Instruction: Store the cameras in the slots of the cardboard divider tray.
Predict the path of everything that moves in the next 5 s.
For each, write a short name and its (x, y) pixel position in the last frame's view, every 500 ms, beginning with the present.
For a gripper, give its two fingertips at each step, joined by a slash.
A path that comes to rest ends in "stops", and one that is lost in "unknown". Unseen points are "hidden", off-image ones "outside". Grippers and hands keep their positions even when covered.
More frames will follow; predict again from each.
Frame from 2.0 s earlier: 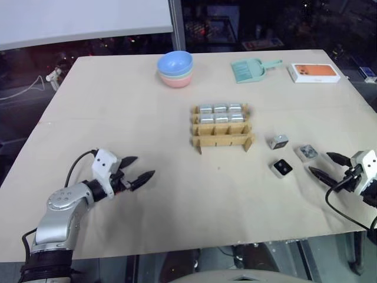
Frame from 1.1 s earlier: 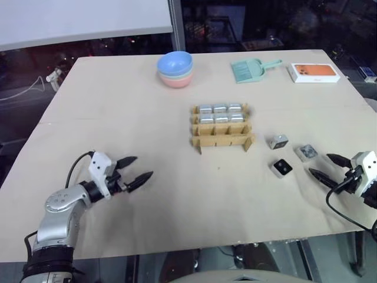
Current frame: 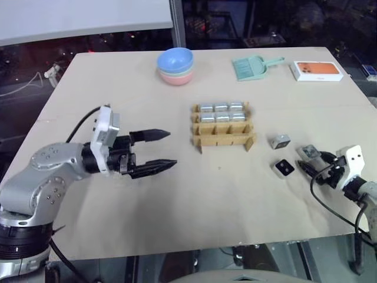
small silver camera with mottled grey face: (309, 153) (310, 153) (265, 140) (216, 140) (210, 143) (210, 144) (210, 145) (210, 143) (207, 133) (206, 124) (211, 123)
left gripper: (171, 133)/(177, 162) (180, 134)/(185, 165) (194, 127)/(204, 146) (209, 128)/(218, 140) (209, 130)/(214, 140) (209, 135)/(213, 141) (209, 135)/(213, 142) (209, 135)/(212, 140) (206, 125)/(210, 130) (207, 117)/(211, 122) (211, 117)/(214, 123)
right gripper: (316, 152)/(297, 161) (315, 151)/(302, 156) (268, 132)/(259, 147) (217, 126)/(215, 150) (211, 130)/(211, 154) (210, 132)/(211, 156) (210, 132)/(211, 156) (218, 133)/(216, 158) (252, 133)/(240, 163) (324, 163)/(316, 190) (340, 169)/(332, 206)

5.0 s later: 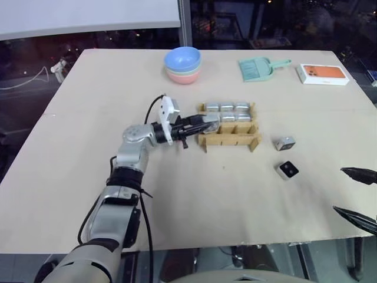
small silver camera with mottled grey face: (211, 123) (210, 119) (212, 124) (213, 129) (213, 132) stops
small silver camera with black face: (287, 170) (287, 170) (287, 170) (287, 170) (287, 170) (287, 170) (278, 166) (258, 158) (237, 149) (226, 148) (222, 149)
left gripper: (211, 117)/(214, 123) (209, 113)/(214, 120) (208, 115)/(215, 126) (206, 116)/(214, 132) (196, 102)/(202, 125) (179, 105)/(179, 134) (180, 114)/(178, 142) (195, 123)/(198, 144) (211, 133)/(217, 145) (218, 139)/(224, 147) (216, 140)/(221, 148)
right gripper: (340, 169)/(332, 206) (338, 168)/(330, 205) (338, 170)/(330, 207) (338, 171)/(329, 207) (330, 169)/(318, 199) (306, 164)/(286, 180) (286, 161)/(269, 176) (264, 150)/(254, 168) (243, 140)/(238, 160) (230, 137)/(228, 158) (227, 138)/(225, 159)

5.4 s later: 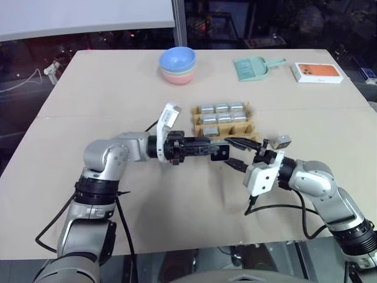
small silver camera with black face: (220, 151) (221, 150) (228, 135) (230, 127) (231, 124) (233, 127) (232, 129) (230, 130) (228, 131) stops
left gripper: (216, 141)/(220, 149) (217, 141)/(221, 147) (224, 127)/(229, 134) (228, 121)/(232, 128) (228, 117)/(233, 126) (229, 120)/(235, 129) (211, 118)/(215, 135) (188, 115)/(190, 140) (165, 111)/(165, 145) (165, 113)/(163, 151) (165, 116)/(162, 156)
right gripper: (224, 139)/(223, 160) (227, 136)/(223, 162) (284, 150)/(271, 174) (339, 176)/(329, 205) (343, 164)/(336, 200) (342, 161)/(335, 197) (330, 152)/(324, 185) (315, 140)/(310, 169) (300, 129)/(296, 154) (289, 131)/(287, 148) (282, 134)/(282, 143)

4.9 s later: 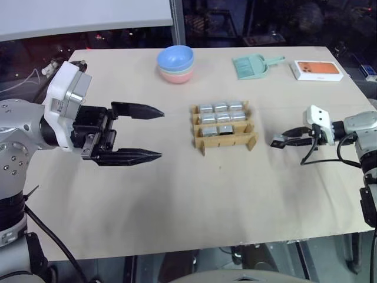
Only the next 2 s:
small silver camera with dark face: (279, 141) (260, 122) (246, 122) (240, 127) (240, 129)
left gripper: (165, 115)/(162, 155) (161, 114)/(159, 153) (156, 114)/(156, 152) (155, 114)/(156, 150) (155, 128)/(158, 160)
right gripper: (282, 134)/(282, 143) (263, 115)/(262, 124) (248, 114)/(248, 124) (241, 119)/(242, 129) (248, 116)/(247, 135)

